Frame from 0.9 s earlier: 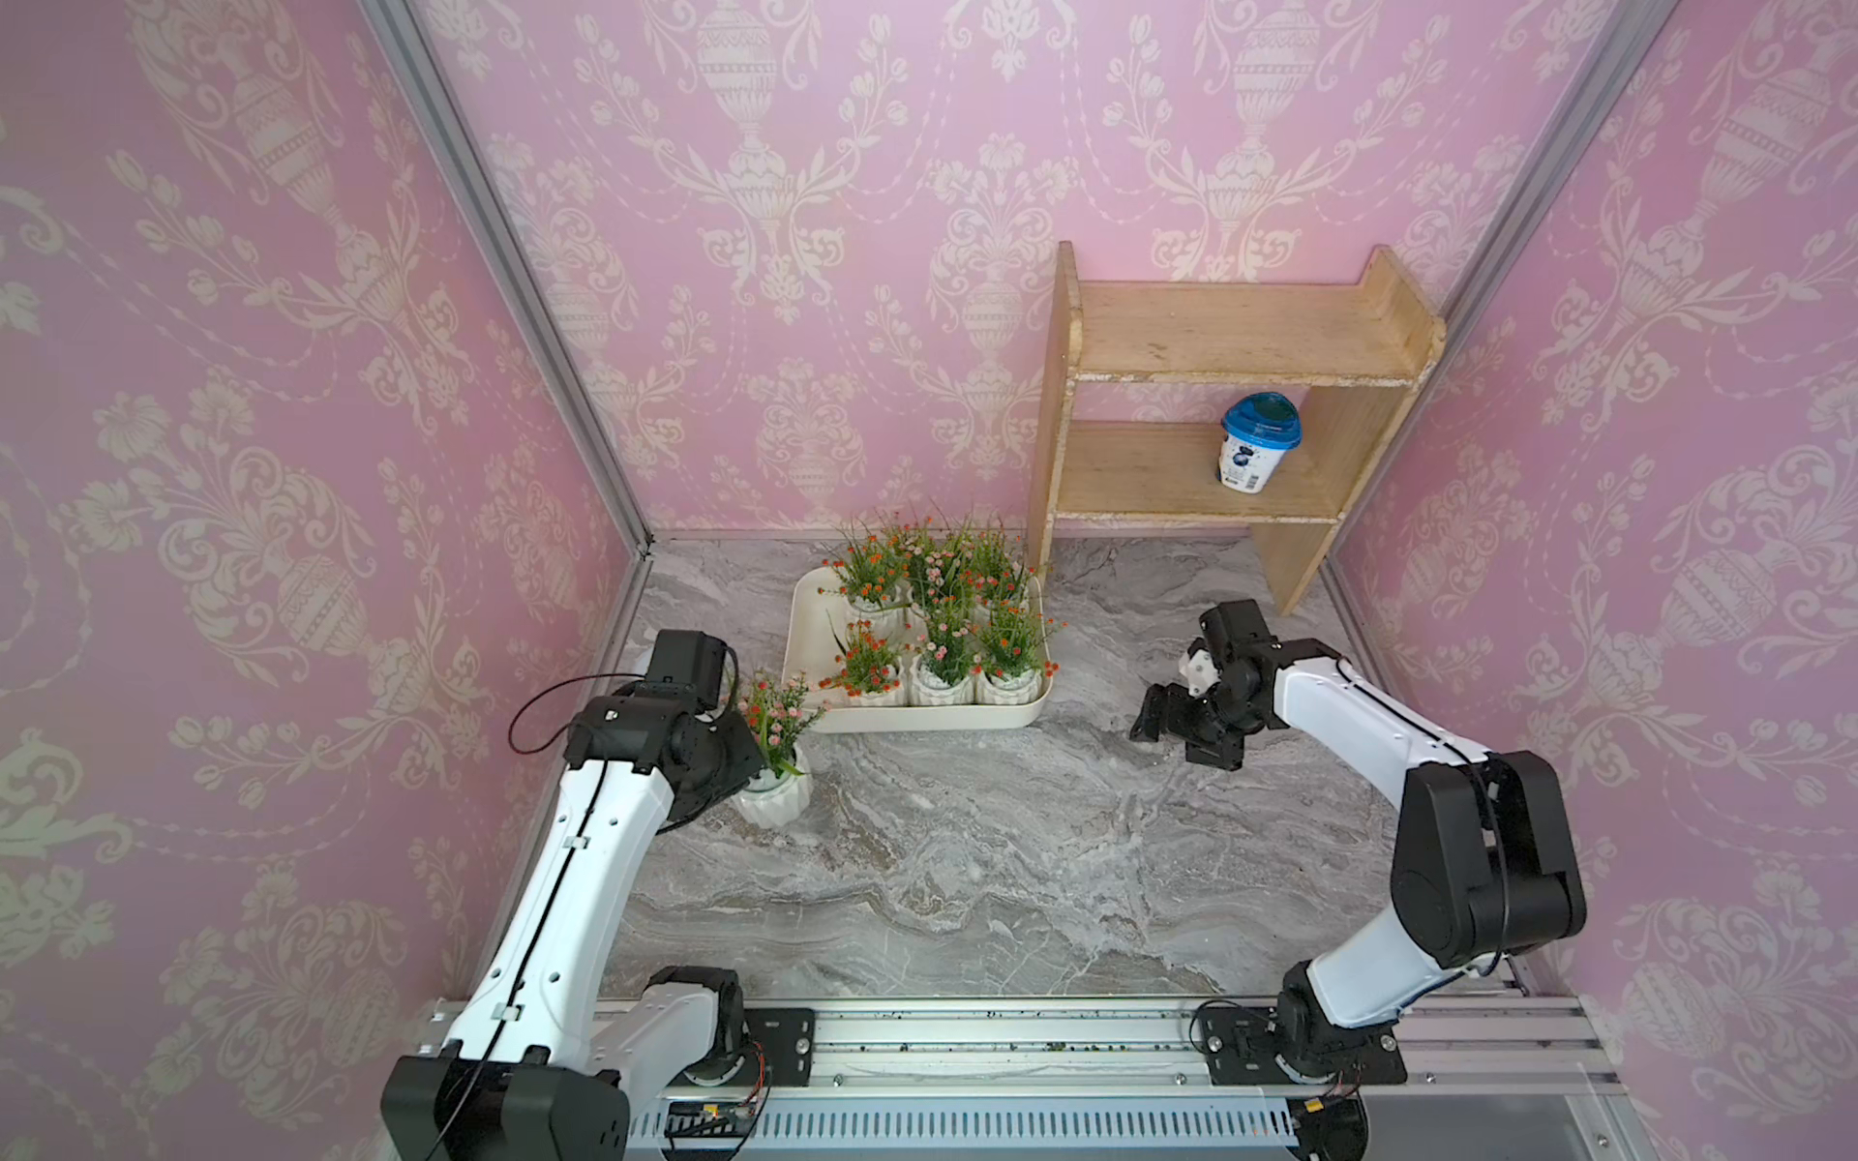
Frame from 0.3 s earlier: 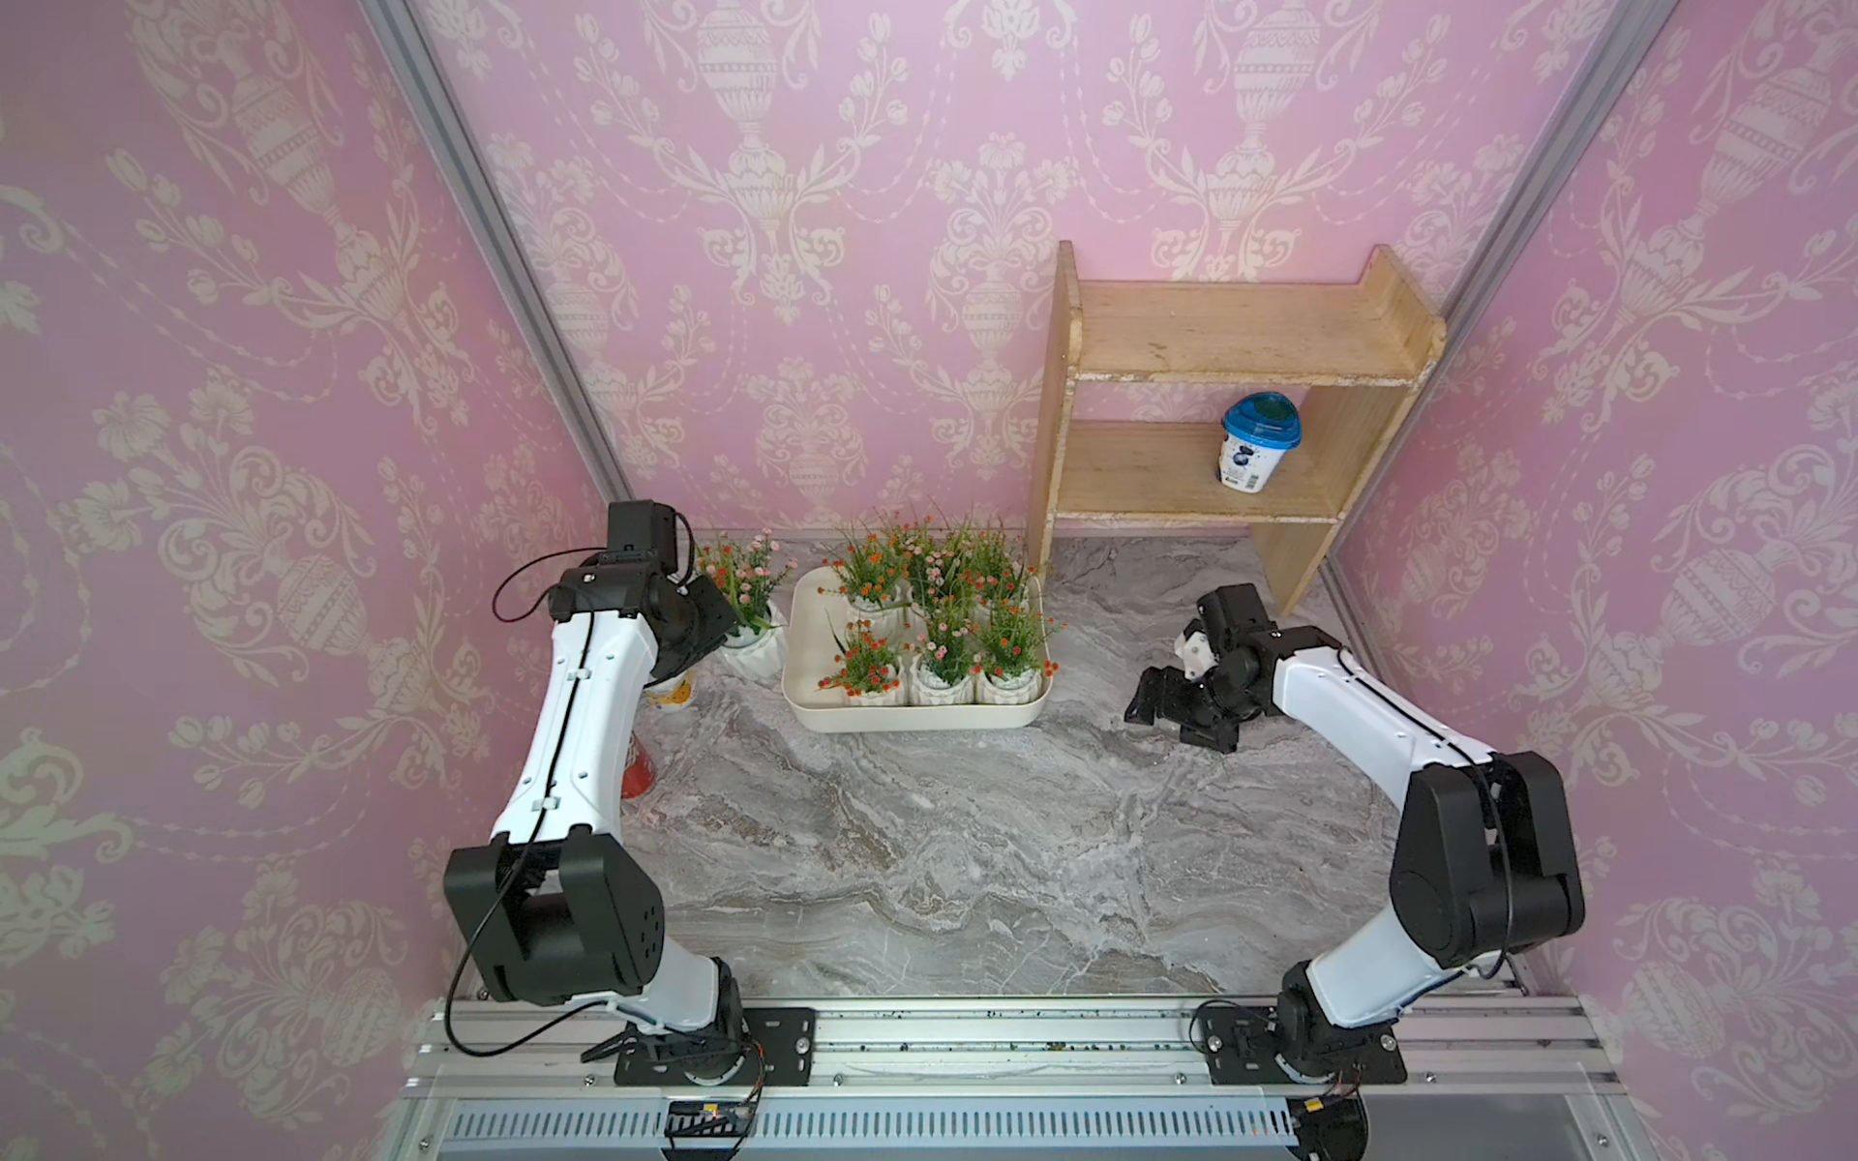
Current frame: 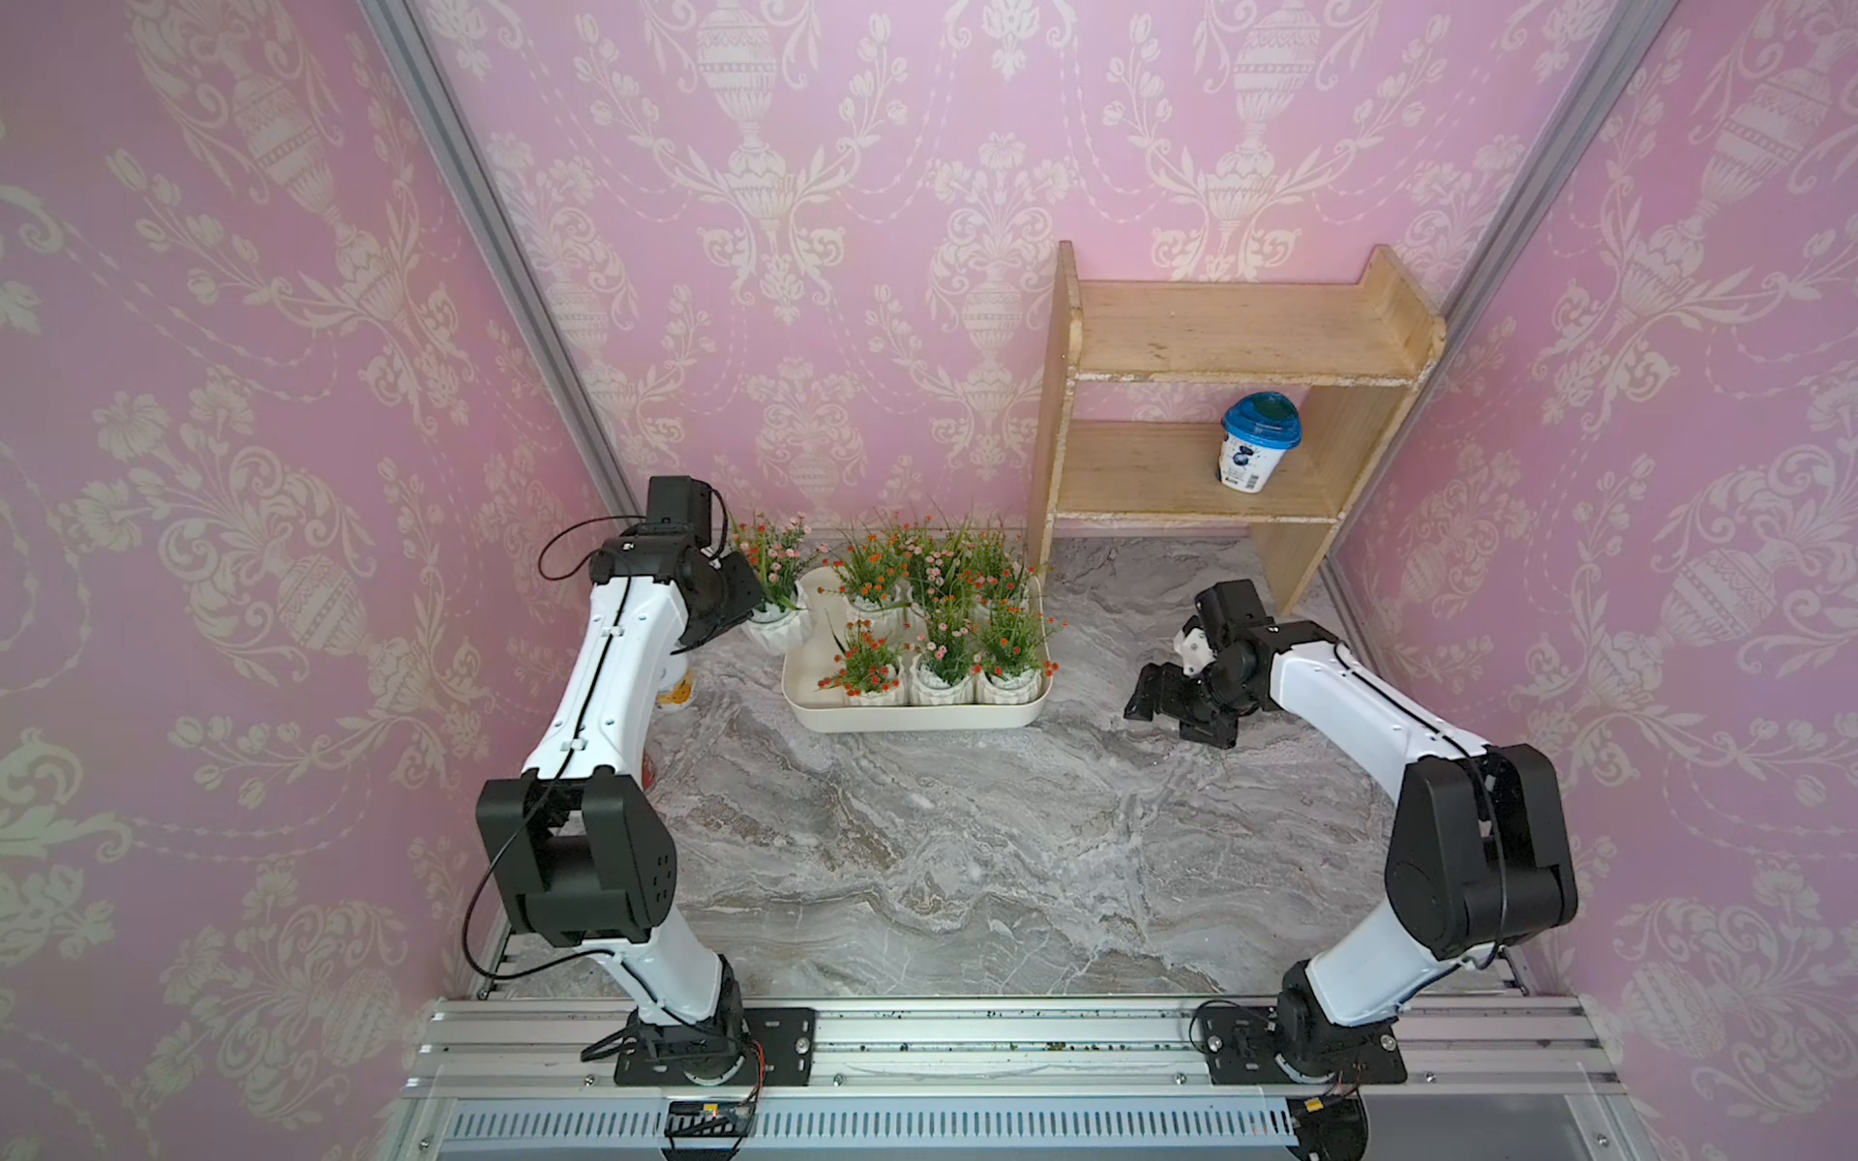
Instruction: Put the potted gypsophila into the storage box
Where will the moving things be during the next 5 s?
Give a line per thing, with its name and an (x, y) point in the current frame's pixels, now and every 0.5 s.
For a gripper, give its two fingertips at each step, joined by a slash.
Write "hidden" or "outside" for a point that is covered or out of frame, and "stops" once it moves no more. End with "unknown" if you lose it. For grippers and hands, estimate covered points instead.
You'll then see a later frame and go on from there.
flowering plant in white pot: (772, 592) (813, 598) (822, 609) (827, 621) stops
robot's left gripper: (738, 612)/(744, 609) (782, 609)/(788, 607) (788, 622)/(793, 620) (794, 630)/(800, 628) (798, 641)/(803, 638) (799, 643)/(805, 641) (796, 647)/(812, 641) (762, 645)/(785, 635) (683, 645)/(742, 615) (686, 660)/(757, 623) (692, 670)/(764, 647)
robot's right gripper: (1126, 714)/(1179, 734) (1127, 711)/(1180, 731) (1127, 715)/(1180, 735) (1127, 716)/(1180, 736) (1126, 718)/(1179, 738) (1125, 718)/(1178, 738) (1126, 724)/(1180, 744) (1130, 718)/(1184, 738) (1127, 716)/(1192, 740) (1165, 675)/(1238, 696) (1192, 658)/(1271, 674)

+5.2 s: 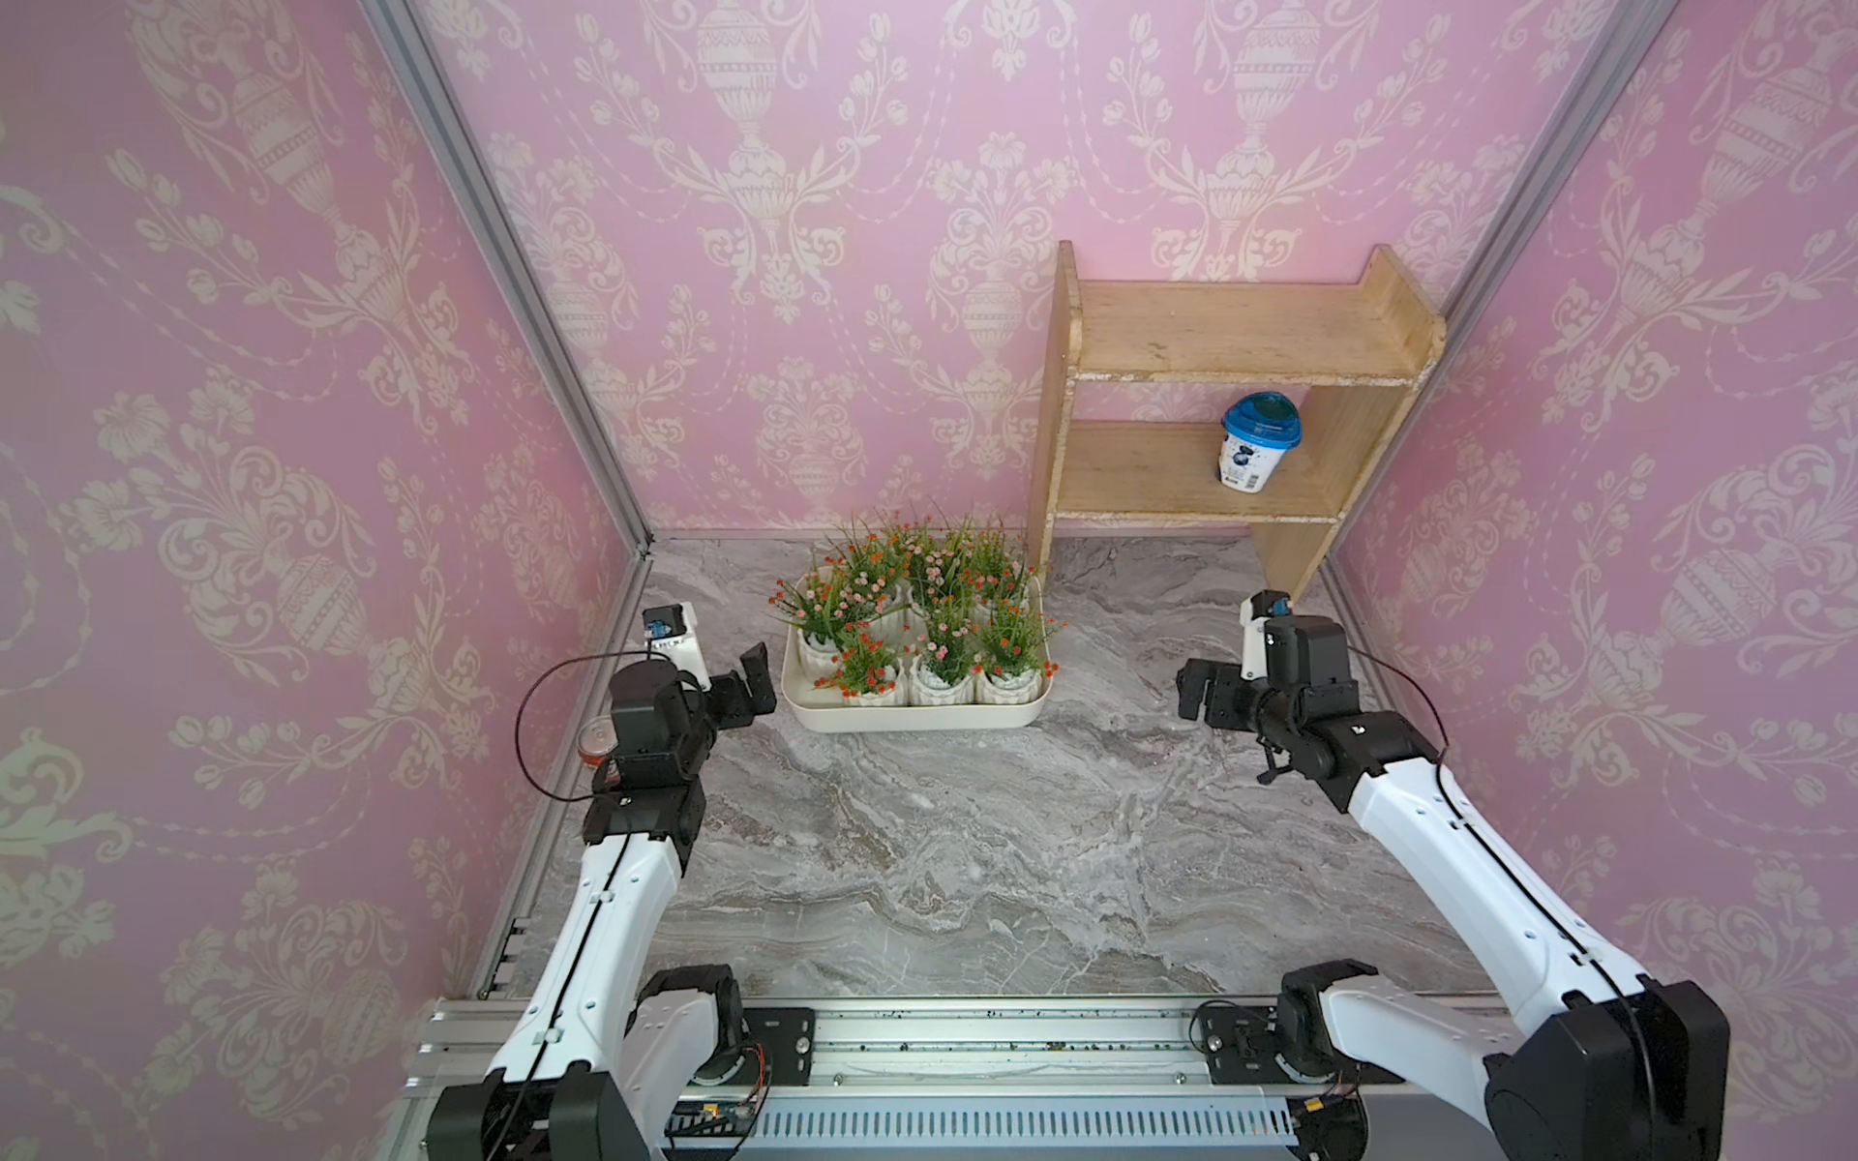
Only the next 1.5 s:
robot's left gripper: (688, 661)/(764, 649) (701, 706)/(772, 693) stops

